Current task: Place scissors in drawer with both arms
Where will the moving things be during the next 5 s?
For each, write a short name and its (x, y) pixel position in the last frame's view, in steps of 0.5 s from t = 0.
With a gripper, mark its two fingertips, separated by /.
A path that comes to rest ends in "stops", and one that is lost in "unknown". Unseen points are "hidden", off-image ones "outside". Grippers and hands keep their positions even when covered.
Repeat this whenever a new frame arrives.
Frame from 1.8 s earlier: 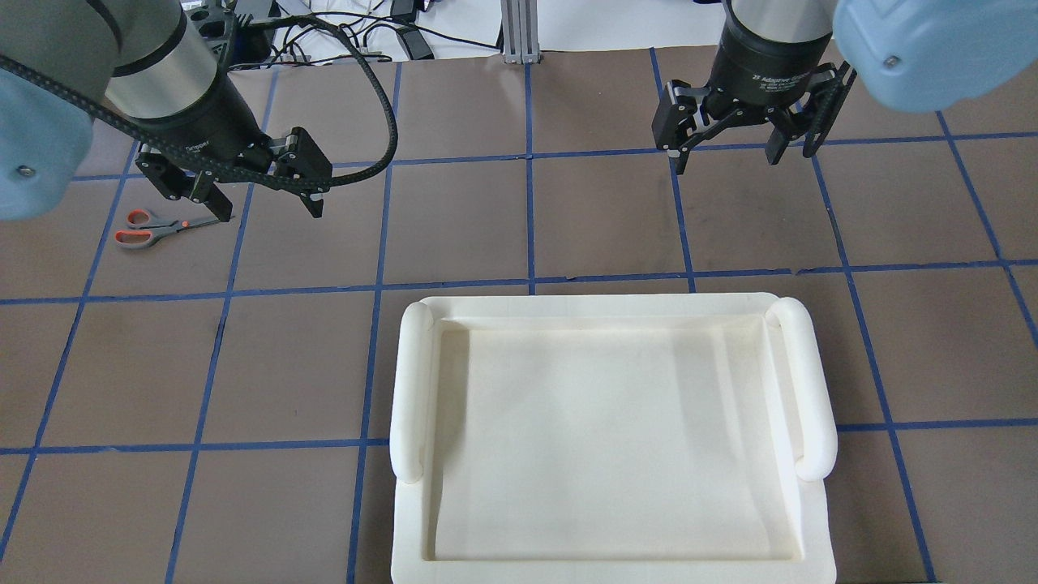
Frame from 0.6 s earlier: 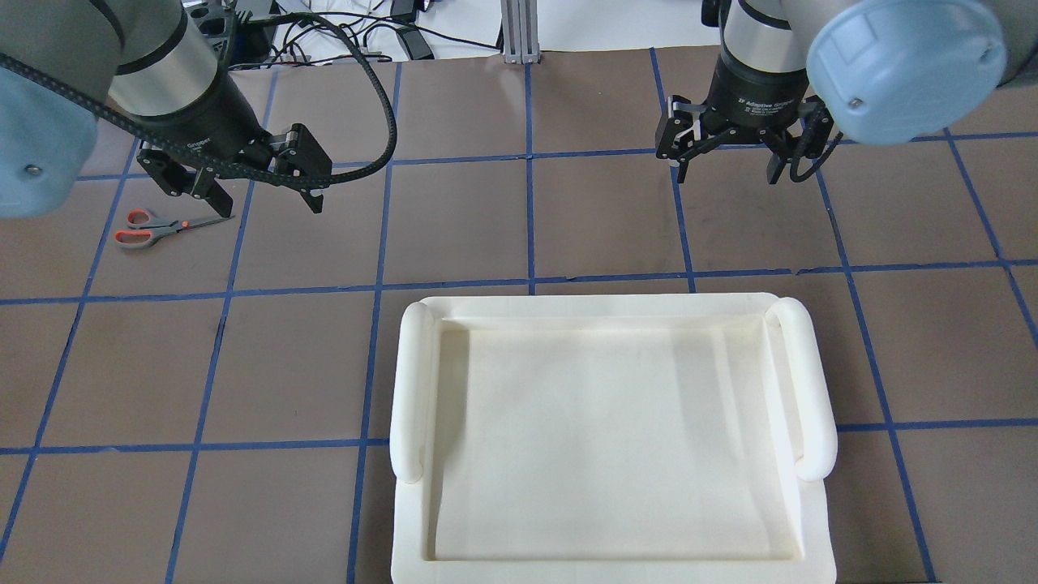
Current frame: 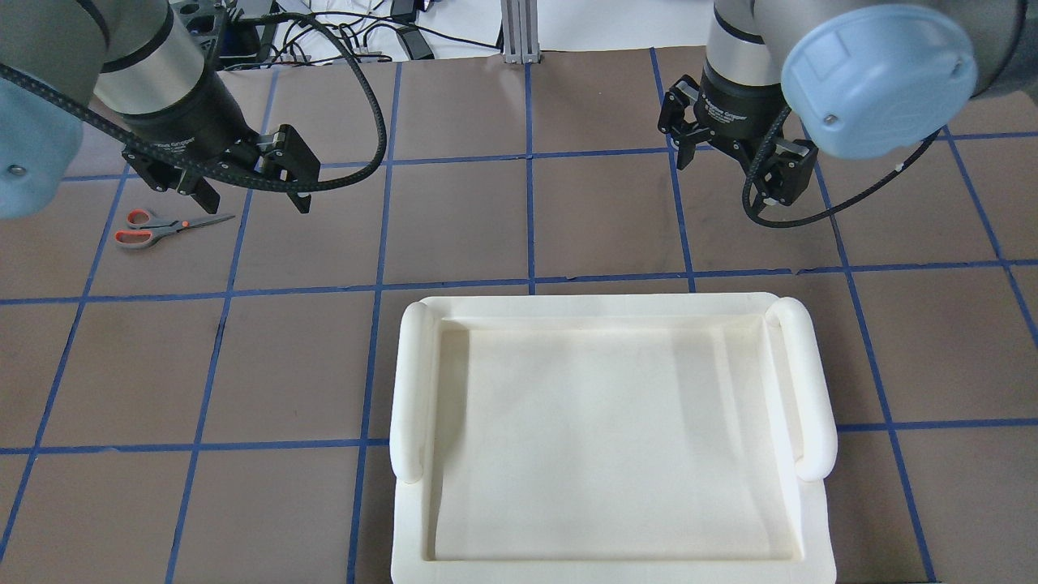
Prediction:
robot's left gripper: (223, 208)/(306, 206) (220, 214)/(301, 213) (235, 222)/(312, 222) (189, 206)/(257, 218) (157, 182)/(197, 216) (136, 196)/(141, 242) (158, 192)/(149, 238) (161, 216)/(148, 259) (162, 218)/(150, 255) (175, 205)/(161, 241) (177, 205)/(164, 240)
robot's right gripper: (691, 166)/(759, 207) (637, 180)/(683, 233) (588, 202)/(618, 257) (565, 229)/(584, 284) (567, 251)/(582, 304) (567, 265)/(579, 315) (573, 271)/(584, 320) (567, 277)/(579, 325) (567, 282)/(578, 330) stops

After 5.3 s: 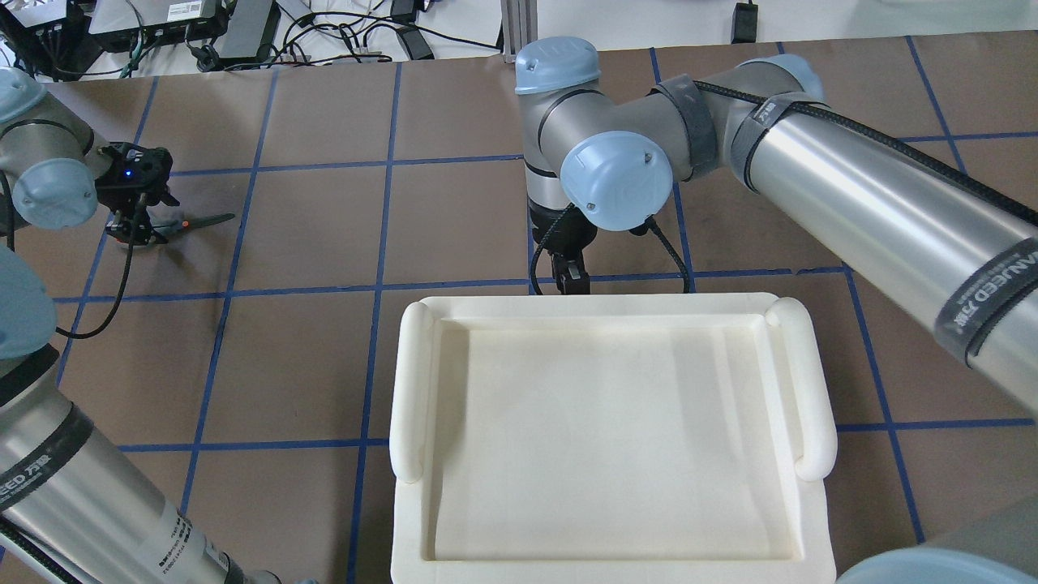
orange-handled scissors: (164, 227) (164, 227) (162, 224) (159, 220) (165, 209) (184, 186) (242, 169) (292, 184) (306, 195) (307, 198) (314, 199)
wooden drawer with white handle: hidden (579, 344) (577, 328) (575, 310) (576, 294) (581, 284) (581, 272) (582, 262) stops
robot's left gripper: (177, 207)/(167, 242) (179, 214)/(170, 246) (178, 224)/(173, 241) (175, 222)/(170, 237) (183, 200)/(178, 215) (201, 179)/(197, 196) (261, 162)/(257, 180) (316, 181)/(312, 201) (327, 191)/(322, 212) stops
robot's right gripper: (564, 281)/(576, 328) (557, 256)/(574, 303) (559, 238)/(582, 285) (554, 217)/(577, 263) (549, 207)/(573, 251) (557, 198)/(581, 242) (556, 186)/(580, 229) (563, 171)/(586, 215) (562, 168)/(586, 211) (562, 157)/(586, 201) (582, 144)/(615, 189)

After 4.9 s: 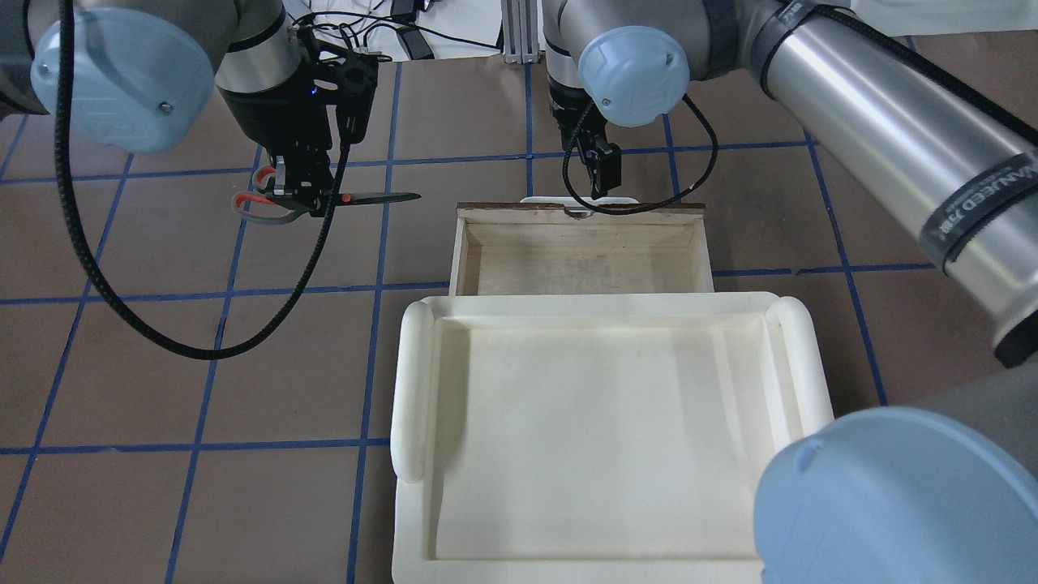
orange-handled scissors: (307, 198) (332, 201) (375, 210) (436, 222) (498, 233) (537, 253) (547, 259) (556, 275) (559, 284) stops
robot's left gripper: (329, 195)/(325, 215) (342, 195)/(339, 216) (394, 205)/(393, 226) (468, 221)/(469, 242) (521, 230)/(523, 250) (546, 245)/(549, 265) (557, 256)/(559, 276) (560, 272)/(563, 291) (565, 280)/(567, 299) (565, 284)/(567, 304) (568, 265)/(574, 314)
robot's right gripper: (575, 148)/(603, 194) (624, 108)/(679, 148) (663, 89)/(732, 124) (664, 93)/(736, 122) (658, 69)/(737, 90) (695, 59)/(776, 73) (705, 72)/(786, 82) (709, 86)/(790, 94) (710, 88)/(791, 96) (711, 95)/(793, 102) (721, 98)/(804, 103)

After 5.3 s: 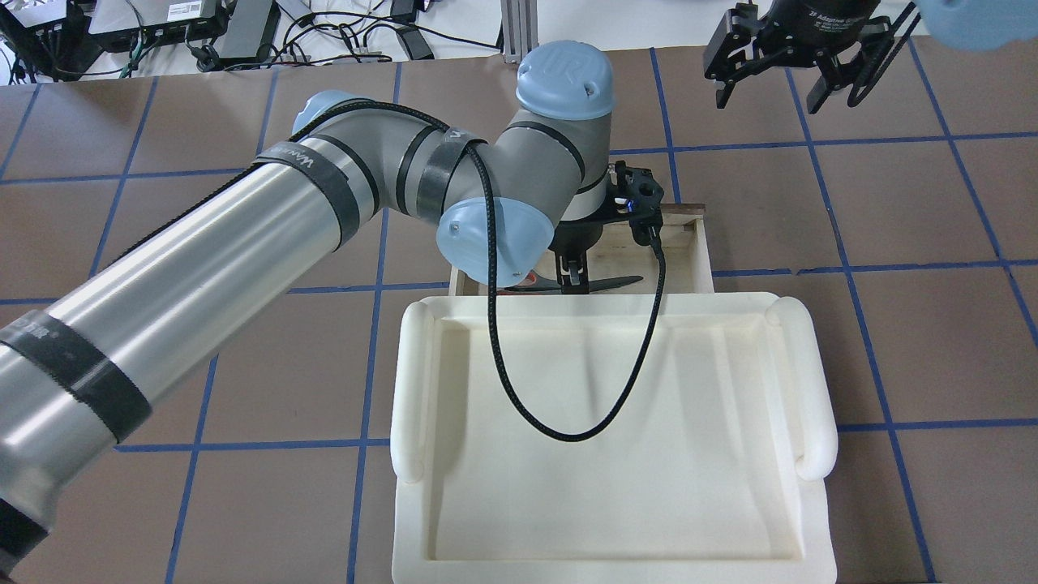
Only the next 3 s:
robot's left gripper: (566, 253)/(574, 310) (535, 223)/(546, 282) (411, 158)/(437, 211) (305, 168)/(367, 190) (258, 209)/(337, 208) (249, 195)/(331, 190) (250, 192)/(331, 187)
robot's right gripper: (723, 101)/(807, 106) (724, 109)/(808, 114) (724, 113)/(808, 117) (727, 119)/(812, 124) (728, 129)/(813, 133) (727, 132)/(813, 136) (732, 137)/(818, 140)

